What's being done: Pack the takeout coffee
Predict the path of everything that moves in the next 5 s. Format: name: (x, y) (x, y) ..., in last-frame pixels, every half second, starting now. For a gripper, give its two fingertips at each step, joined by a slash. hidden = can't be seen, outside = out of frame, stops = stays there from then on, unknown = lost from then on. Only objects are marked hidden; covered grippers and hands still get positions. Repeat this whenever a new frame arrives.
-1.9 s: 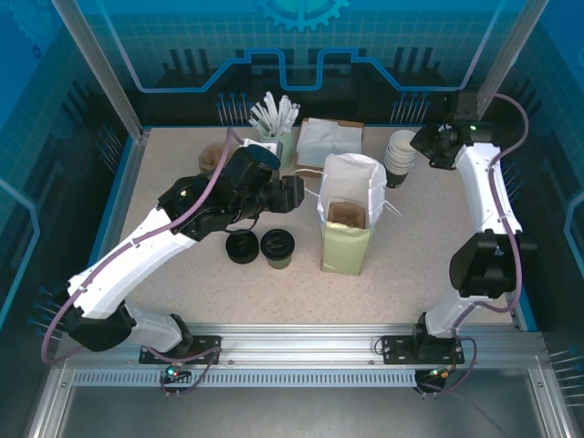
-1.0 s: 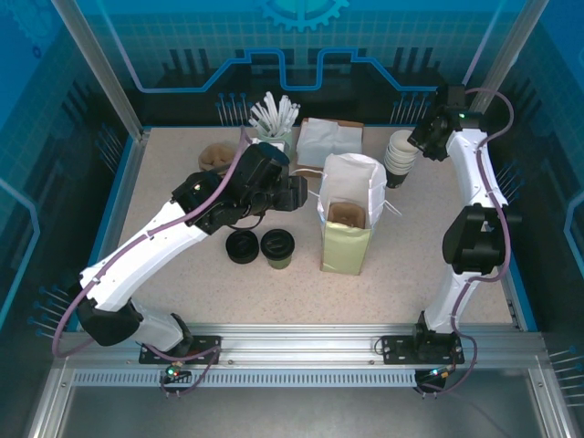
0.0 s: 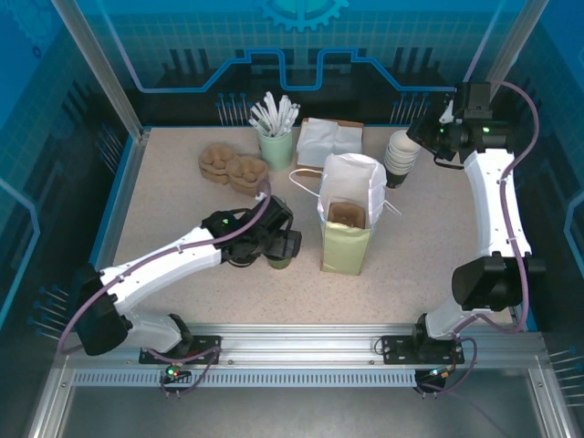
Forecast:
green coffee cup with black lid: (278, 248) (278, 248) (278, 248) (278, 248) (278, 248) (278, 248) (279, 244) (280, 226) (275, 215) (274, 212) (274, 210)
robot's left gripper: (259, 235)/(292, 241) (260, 238)/(291, 245) (263, 239)/(290, 245) (264, 240)/(291, 245) (264, 241)/(291, 246) (266, 242)/(289, 245) (265, 238)/(288, 242) (264, 216)/(288, 220) (255, 205)/(281, 208) stops
robot's right gripper: (412, 133)/(424, 142) (407, 137)/(420, 145) (405, 139)/(418, 147) (405, 139)/(418, 147) (405, 140)/(417, 147) (400, 140)/(412, 146) (387, 148)/(398, 149) (371, 145)/(382, 141) (357, 156)/(366, 148) (354, 163)/(360, 156) (353, 159)/(353, 159)

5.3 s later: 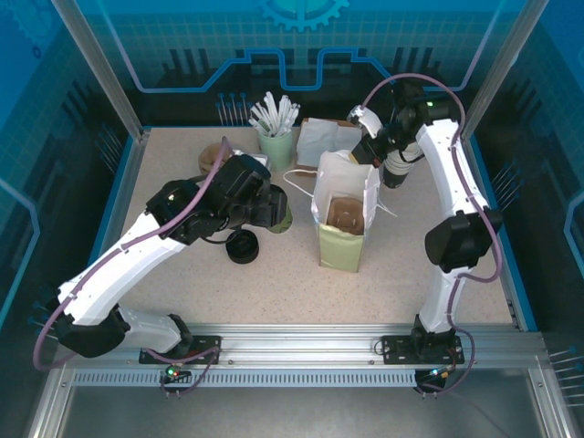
green coffee cup with black lid: (275, 209) (270, 201) (273, 196) (283, 190) (295, 184) (305, 180) (305, 186) (304, 198) (304, 208) (307, 215) (305, 220)
green and white paper bag: (344, 210) (342, 208) (338, 209) (331, 208) (322, 206) (315, 205) (310, 207) (306, 218) (303, 227) stops
brown pulp cup carrier: (345, 222) (344, 219) (341, 220) (333, 219) (325, 216) (317, 214) (313, 218) (310, 229) (307, 238) stops
robot's left gripper: (254, 200)/(279, 204) (247, 192)/(273, 197) (251, 188)/(276, 194) (258, 184)/(283, 190) (267, 181)/(292, 188) (287, 171)/(311, 181) (287, 176)/(311, 185) (286, 186)/(310, 195) (286, 201)/(309, 209) (291, 207)/(315, 215) (289, 208)/(312, 215)
robot's right gripper: (351, 158)/(351, 158) (353, 159)/(353, 159) (350, 161)/(351, 161) (337, 167)/(337, 167) (334, 160)/(334, 160) (328, 167)/(328, 167) (316, 165)/(317, 165) (310, 174)/(310, 174) (312, 179)/(313, 179) stops

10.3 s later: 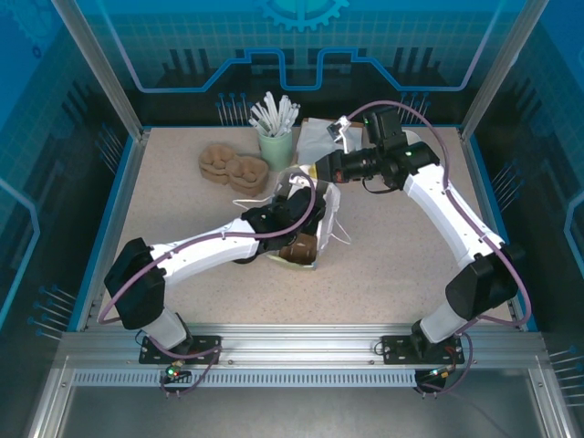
green coffee cup with black lid: (305, 222) (303, 226) (300, 231) (299, 232) (301, 231) (306, 231) (308, 230) (309, 229) (310, 228) (313, 228) (316, 227)
green and white paper bag: (304, 219) (298, 228) (297, 233) (297, 235) (299, 234) (304, 230) (307, 227) (307, 226) (307, 226) (310, 226) (313, 225)
brown pulp cup carrier: (301, 235) (297, 244) (295, 247) (294, 248) (296, 247) (300, 244) (303, 242) (304, 241) (304, 241) hidden hidden
robot's left gripper: (292, 204)/(314, 210) (290, 213)/(311, 218) (292, 219)/(313, 224) (293, 217)/(314, 222) (295, 216)/(316, 221) (298, 214)/(318, 218) (303, 210)/(323, 215) (303, 211)/(323, 216) (303, 211)/(323, 215) (305, 210)/(325, 213) (299, 210)/(331, 216)
robot's right gripper: (311, 174)/(311, 174) (310, 180)/(310, 180) (313, 184)/(313, 184) (317, 183)/(318, 183) (318, 180)/(319, 180) (319, 168)/(324, 170) (344, 163)/(350, 166) (349, 183)/(356, 188) (336, 198)/(349, 204) (342, 202)/(343, 202) (345, 203)/(345, 203)

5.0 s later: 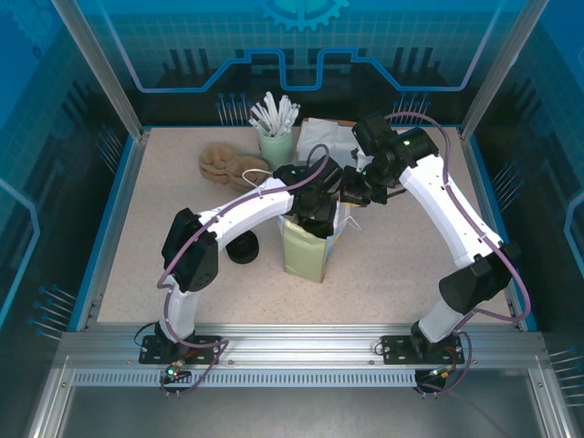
green coffee cup with black lid: (316, 227) (314, 224) (319, 224) (321, 222) (326, 217) (319, 218) (305, 227) (304, 230) (307, 222) stops
green and white paper bag: (313, 225) (313, 222) (313, 219) (315, 219) (319, 221) (314, 222) (301, 230) (299, 232) (304, 224) stops
brown pulp cup carrier: hidden (311, 232) hidden hidden (322, 233) (317, 235) (305, 245) (304, 246) (306, 238) stops
robot's left gripper: (299, 210)/(331, 216) (297, 208)/(330, 212) (298, 209)/(331, 211) (297, 204)/(332, 204) (302, 186)/(338, 185) (258, 147)/(294, 140) (237, 134)/(273, 126) (236, 132)/(272, 124) (238, 128)/(274, 120) (237, 119)/(272, 110) (237, 114)/(269, 107)
robot's right gripper: (345, 203)/(345, 203) (348, 202)/(348, 202) (347, 198)/(348, 198) (350, 199)/(351, 199) (351, 201)/(352, 202) (339, 205)/(339, 205) (328, 213)/(328, 213) (327, 211)/(327, 211) (328, 196)/(334, 200) (358, 165)/(367, 170) (369, 153)/(378, 158)

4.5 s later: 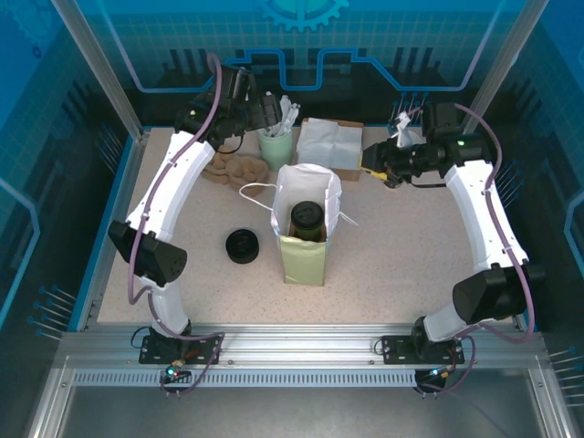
robot's left gripper: (238, 119)/(272, 110) (237, 114)/(269, 108) (249, 119)/(276, 113) (259, 122)/(272, 120) (265, 131)/(277, 130) (265, 131)/(273, 131) (266, 128)/(270, 129) (253, 87)/(258, 87) (269, 114)/(279, 116) (269, 125)/(281, 127) (270, 128)/(280, 130)
robot's right gripper: (358, 165)/(366, 171) (369, 153)/(377, 158) (369, 162)/(377, 166) (372, 168)/(379, 170) (370, 174)/(377, 176) (370, 175)/(376, 176) (371, 176)/(377, 178) stops

